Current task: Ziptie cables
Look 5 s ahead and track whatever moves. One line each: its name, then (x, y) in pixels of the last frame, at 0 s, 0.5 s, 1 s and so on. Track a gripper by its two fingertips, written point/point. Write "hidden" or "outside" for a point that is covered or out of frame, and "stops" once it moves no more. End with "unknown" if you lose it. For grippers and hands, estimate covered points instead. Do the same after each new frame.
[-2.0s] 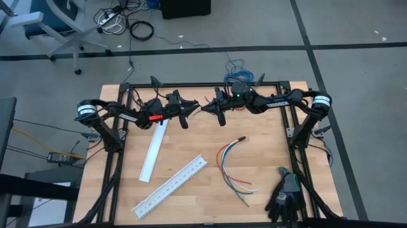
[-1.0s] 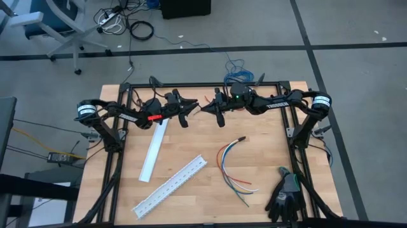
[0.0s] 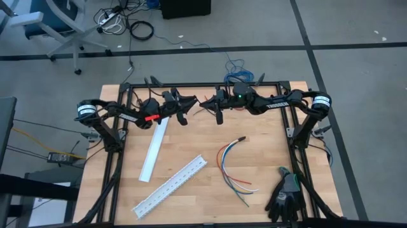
black zip tie: (205, 108) (205, 108) (205, 108) (203, 112) (201, 117) (197, 118) (195, 122) (194, 123) (195, 121) (195, 119) (194, 116)
robot's left gripper: (196, 97)/(197, 100) (199, 96)/(200, 99) (199, 96)/(199, 98) (199, 97)/(199, 97) (193, 95)/(193, 95) (190, 96)/(190, 96) (191, 99)/(191, 99) (190, 100)/(190, 100) (190, 98)/(190, 98) (190, 92)/(190, 92) (189, 93)/(189, 93)
robot's right gripper: (200, 104)/(200, 104) (200, 104)/(200, 104) (200, 105)/(200, 105) (200, 106)/(200, 106) (202, 111)/(202, 107) (203, 112)/(202, 108) (202, 121)/(200, 118) (198, 132)/(196, 129) (199, 134)/(196, 132) (200, 138)/(198, 136) (201, 135)/(199, 132)

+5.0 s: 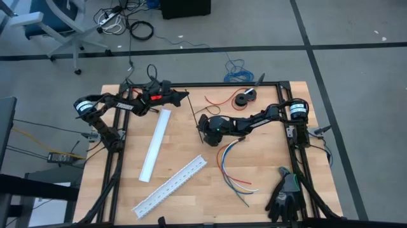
robot's right gripper: (201, 135)/(199, 132) (200, 133)/(199, 132) (201, 127)/(199, 126) (199, 131)/(198, 130) (199, 131)/(198, 130) (201, 133)/(200, 132) (202, 135)/(201, 135) (202, 140)/(201, 140) (201, 141)/(199, 141) (201, 144)/(201, 144) (197, 138)/(197, 138)

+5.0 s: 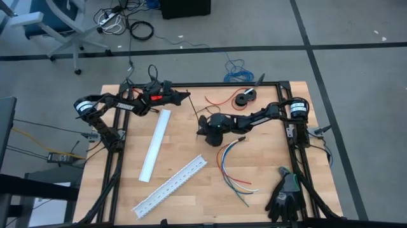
robot's left gripper: (190, 94)/(190, 94) (195, 105)/(195, 105) (197, 105)/(197, 105) (198, 110)/(198, 110) (198, 110)/(198, 110) (198, 111)/(198, 111) (197, 111)/(197, 111) (197, 113)/(197, 113) (197, 114)/(197, 114) stops
robot's right gripper: (197, 138)/(197, 138) (195, 125)/(195, 125) (195, 124)/(195, 124) (197, 120)/(197, 120) (197, 120)/(197, 120) (197, 119)/(197, 119) (197, 119)/(197, 119) (197, 119)/(197, 119) (195, 114)/(195, 114) stops

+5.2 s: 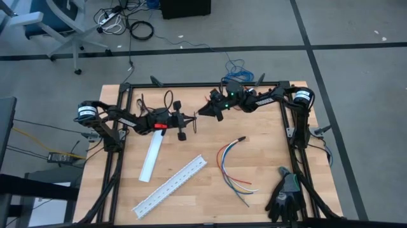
black zip tie: (195, 124) (195, 124) (196, 124) (196, 123) (195, 122) (192, 120) (189, 116) (188, 107) stops
robot's left gripper: (197, 119)/(197, 119) (198, 118)/(198, 118) (199, 117)/(199, 118) (199, 119)/(199, 119) (198, 120)/(198, 120) (195, 116)/(195, 116) (187, 114)/(187, 114) (185, 105)/(187, 108) (198, 109)/(200, 113) (202, 120)/(204, 125) (202, 134)/(203, 139)
robot's right gripper: (199, 113)/(199, 111) (196, 116)/(196, 114) (195, 114)/(195, 114) (195, 108)/(195, 108) (196, 105)/(196, 105) (199, 108)/(199, 106) (206, 109)/(206, 108) (208, 111)/(207, 109) (220, 111)/(221, 108) (242, 123)/(244, 121) (248, 138)/(250, 137)

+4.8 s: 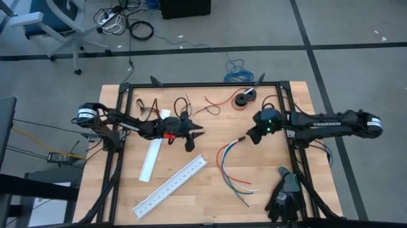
white slotted cable duct: (170, 187) (170, 187) (170, 187) (170, 180) (174, 155) (188, 138) (199, 128) (202, 128) stops
flat white duct cover: (155, 145) (155, 145) (155, 145) (156, 141) (160, 127) (161, 123) stops
robot's left gripper: (203, 128)/(205, 133) (197, 143)/(198, 148) (192, 156)/(193, 160) (189, 160)/(190, 164) (199, 142)/(199, 143) (211, 118)/(211, 118) (223, 118)/(223, 119) (228, 116)/(229, 119) (228, 106)/(229, 110) (221, 103)/(222, 107) (209, 108)/(210, 112)
robot's right gripper: (246, 134)/(248, 132) (248, 137)/(249, 136) (248, 137)/(250, 136) (248, 138)/(249, 137) (246, 137)/(247, 135) (246, 135)/(247, 133) (246, 134)/(247, 132) (246, 132)/(247, 130) (246, 132)/(247, 131) (255, 137)/(257, 135) (259, 140)/(260, 139)

